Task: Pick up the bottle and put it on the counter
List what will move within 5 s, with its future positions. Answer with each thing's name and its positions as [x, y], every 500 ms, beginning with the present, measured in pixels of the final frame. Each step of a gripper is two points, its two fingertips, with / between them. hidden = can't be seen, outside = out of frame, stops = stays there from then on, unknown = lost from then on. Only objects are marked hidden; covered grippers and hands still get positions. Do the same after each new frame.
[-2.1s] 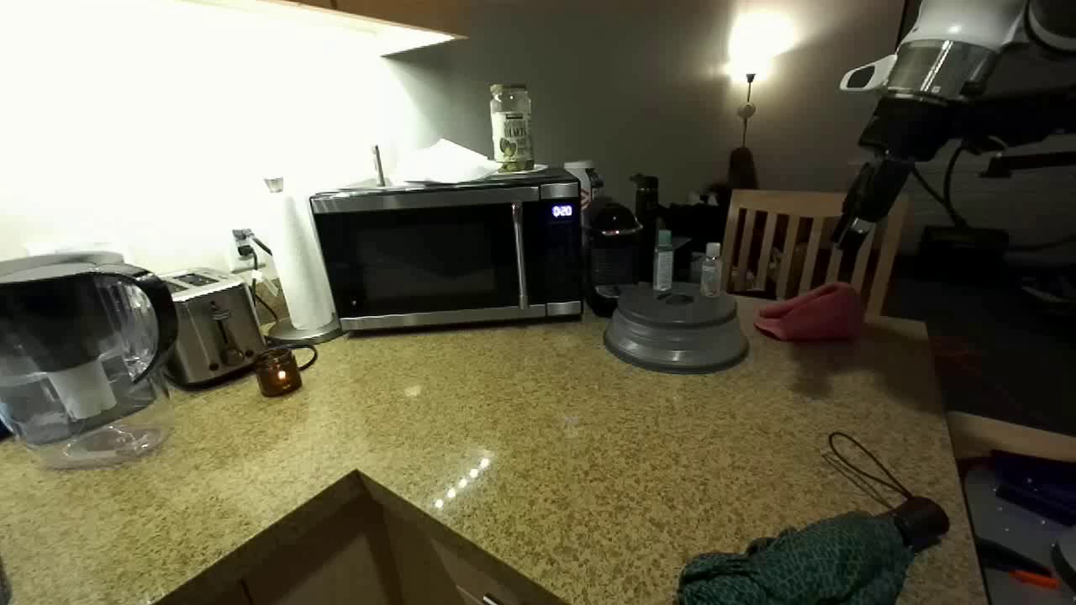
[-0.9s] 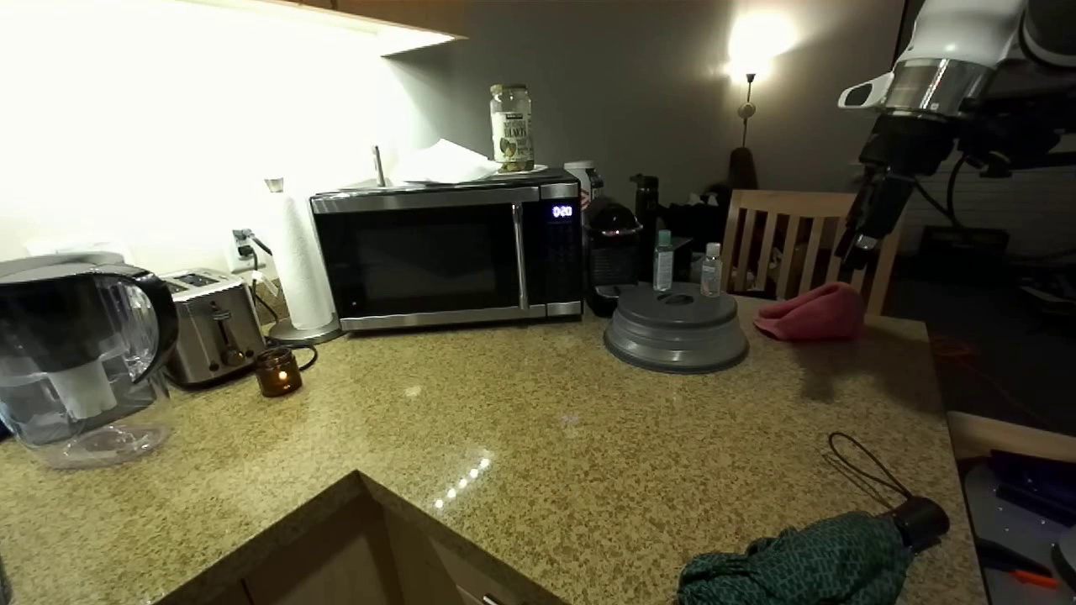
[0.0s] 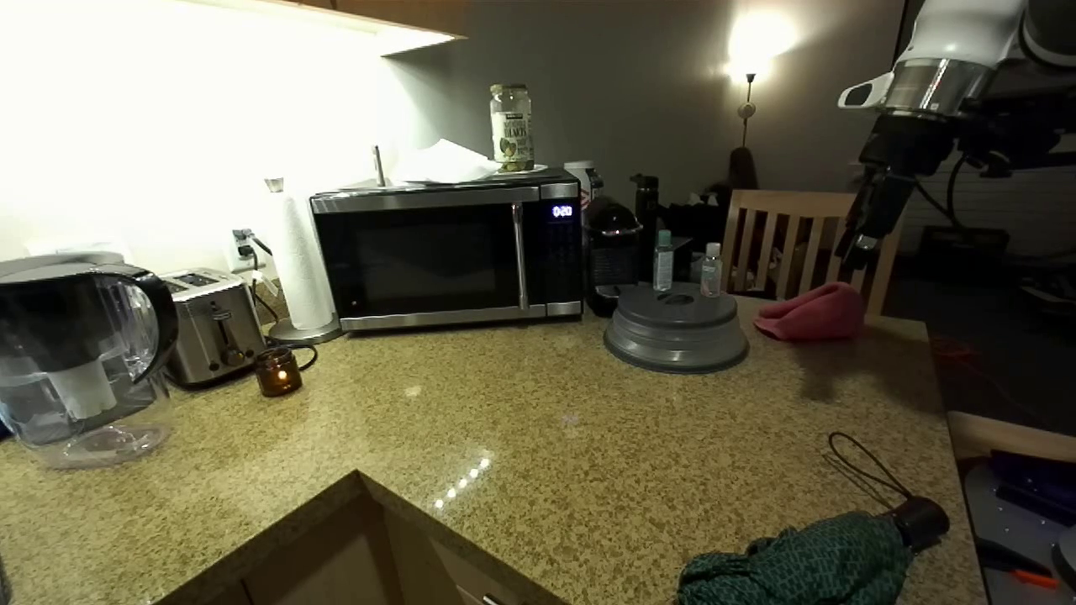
gripper: [844, 258]/[851, 268] [844, 258]/[851, 268] [844, 258]/[851, 268] [831, 237]/[836, 245] [775, 215]/[769, 222] [731, 210]/[716, 218] [739, 197]/[716, 206] [757, 196]/[728, 205] [751, 204]/[720, 213] [734, 204]/[703, 213] [746, 199]/[713, 207]

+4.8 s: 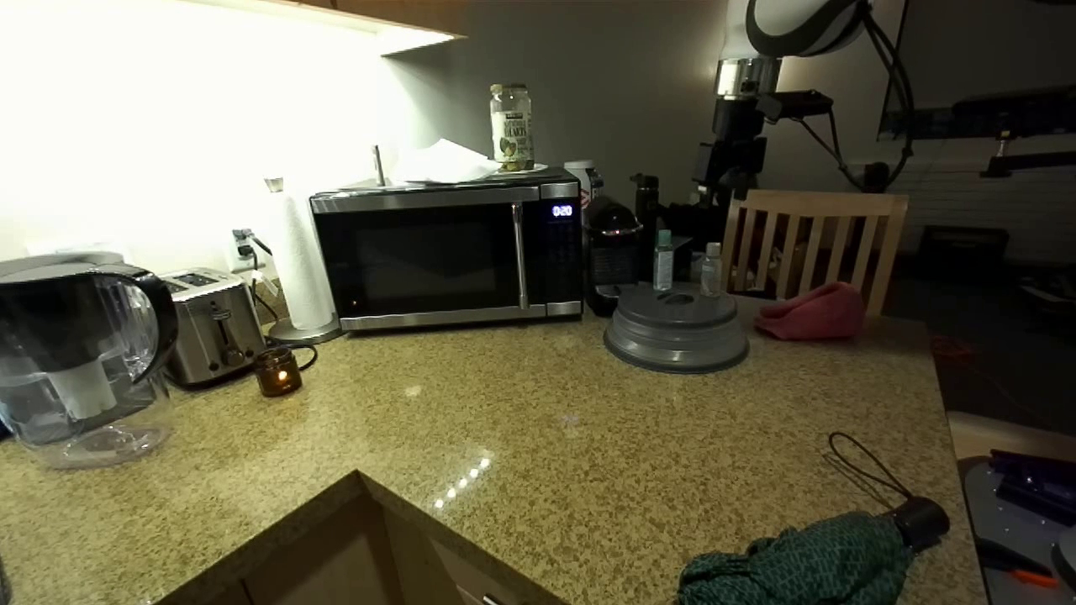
gripper: [739, 200]/[707, 208] [749, 204]/[716, 212] [740, 231]/[707, 239] [739, 235]/[706, 243] [736, 234]/[703, 242] [728, 237]/[696, 245] [729, 248]/[697, 257] [726, 263]/[700, 271] [718, 271]/[709, 274] [712, 274]/[711, 275] [712, 272]/[695, 277]

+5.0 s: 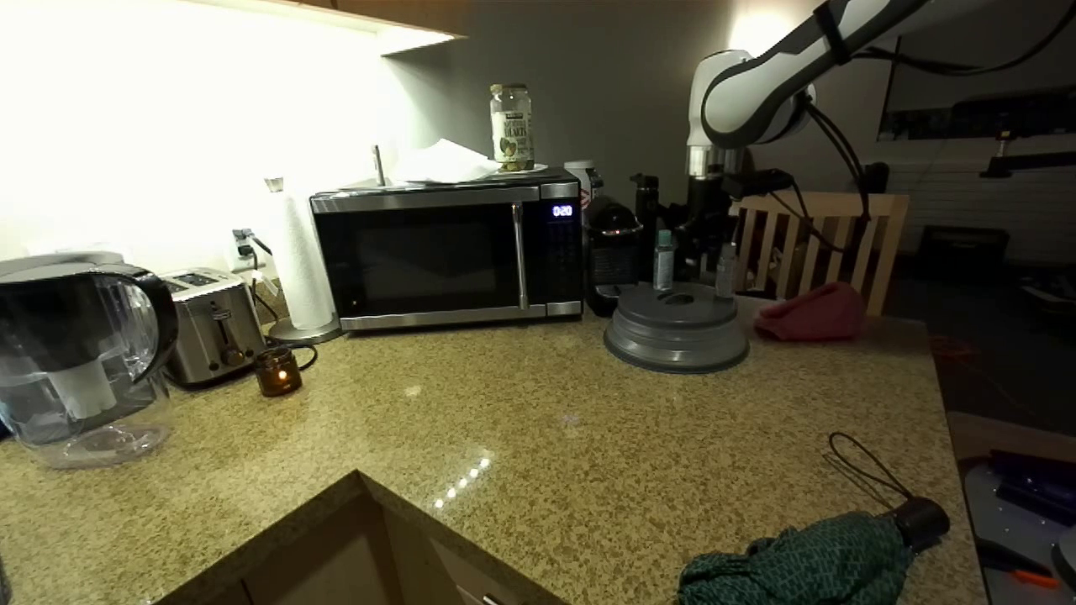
gripper: [712, 272]/[695, 277] [714, 271]/[687, 283] [714, 282]/[693, 297] [716, 276]/[697, 290] [715, 272]/[698, 286] [674, 272]/[660, 287] [654, 234]/[637, 245] [667, 203]/[648, 213] [692, 190]/[670, 201] [723, 184]/[697, 194] [743, 193]/[713, 202]

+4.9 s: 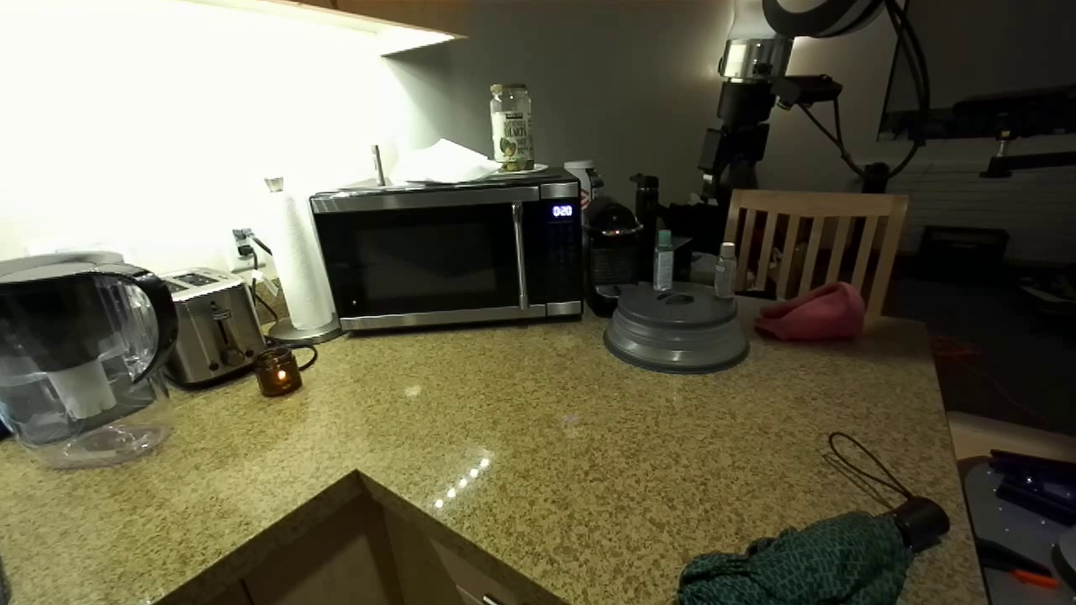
gripper: [739, 189]/[710, 198] [745, 201]/[713, 210] [756, 198]/[721, 208] [767, 200]/[731, 210] [757, 220]/[720, 227] stops

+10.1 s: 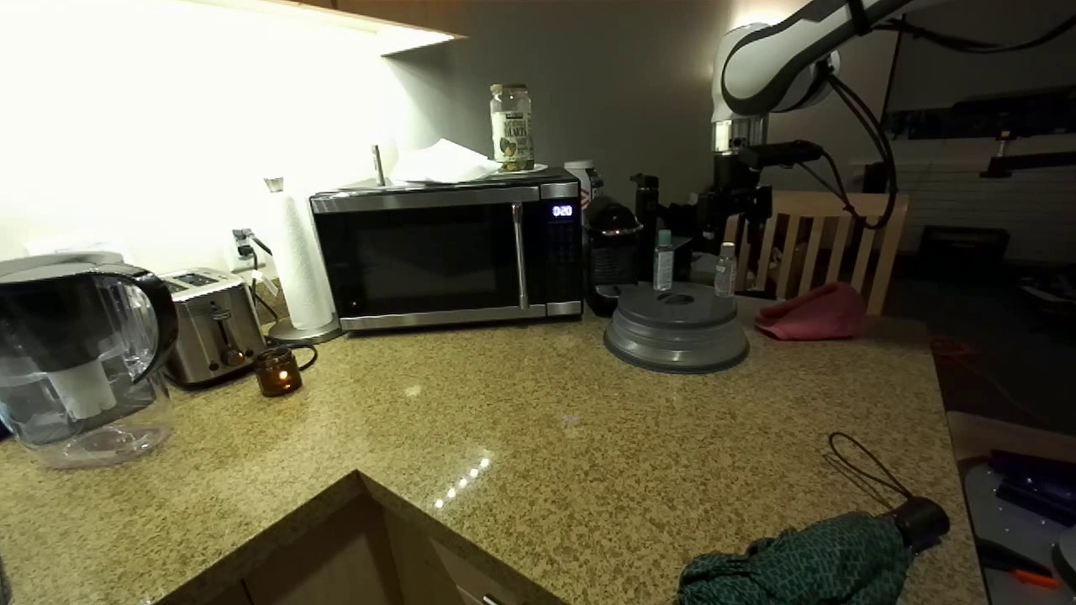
small clear bottle with white cap: [725, 271] [726, 271] [731, 271] [736, 271] [736, 271] [730, 269] [714, 266] [703, 268] [695, 269] [688, 269] [680, 269]
gripper: [752, 244]/[715, 252] [748, 248]/[718, 255] [738, 253]/[727, 255] [737, 252]/[727, 254] [737, 252]/[727, 254] [730, 251]/[721, 253] [713, 245]/[704, 248] [701, 246]/[692, 248] [692, 246]/[684, 249] [682, 242]/[675, 246] [674, 243]/[668, 247]

